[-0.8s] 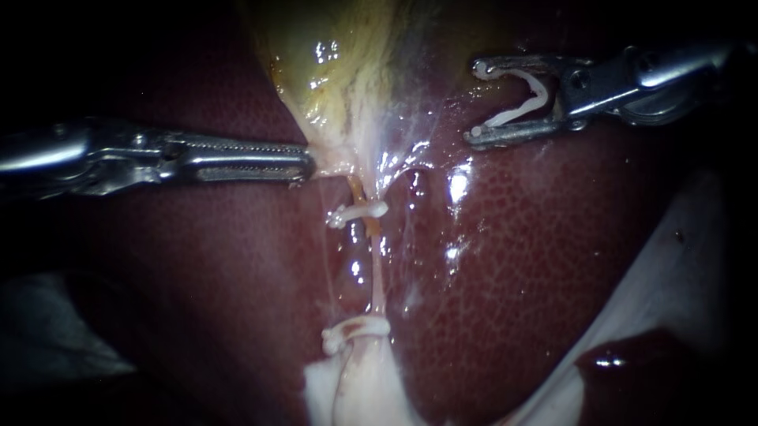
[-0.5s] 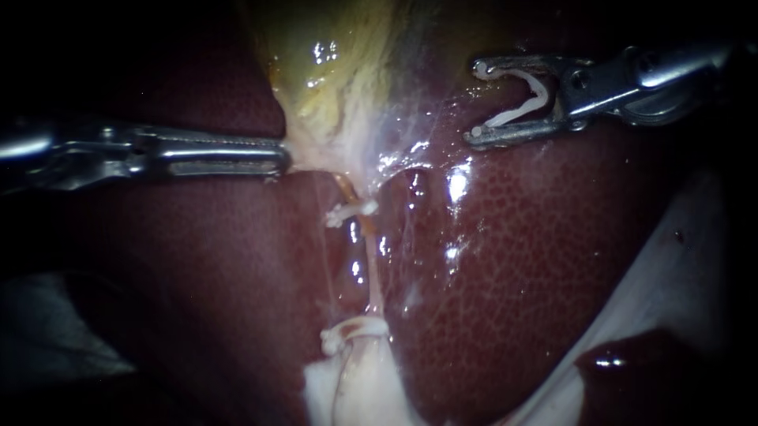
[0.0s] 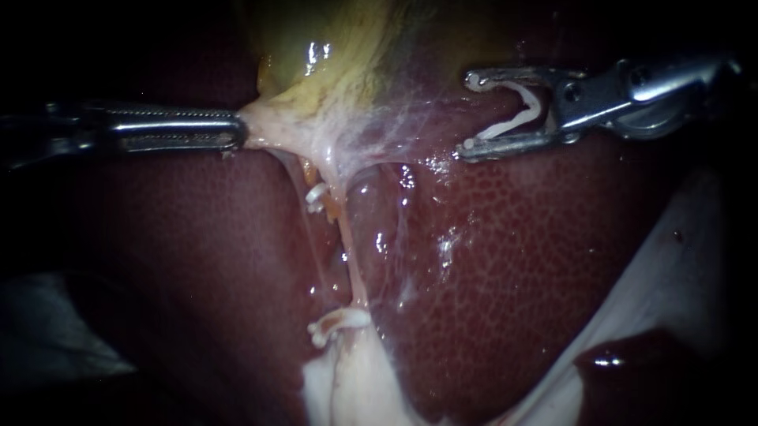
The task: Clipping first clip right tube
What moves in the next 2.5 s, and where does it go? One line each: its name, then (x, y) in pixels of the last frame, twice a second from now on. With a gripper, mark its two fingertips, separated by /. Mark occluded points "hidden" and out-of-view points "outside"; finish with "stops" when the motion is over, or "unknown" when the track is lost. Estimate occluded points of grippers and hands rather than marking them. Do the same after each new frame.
white surgical clip: (505, 111) (452, 185) (406, 243) (373, 275) (354, 300) (344, 322)
right gripper: (465, 78)/(457, 153) (418, 155)/(407, 220) (376, 218)/(365, 274) (343, 250)/(333, 305) (323, 277)/(313, 330) (307, 302)/(306, 353)

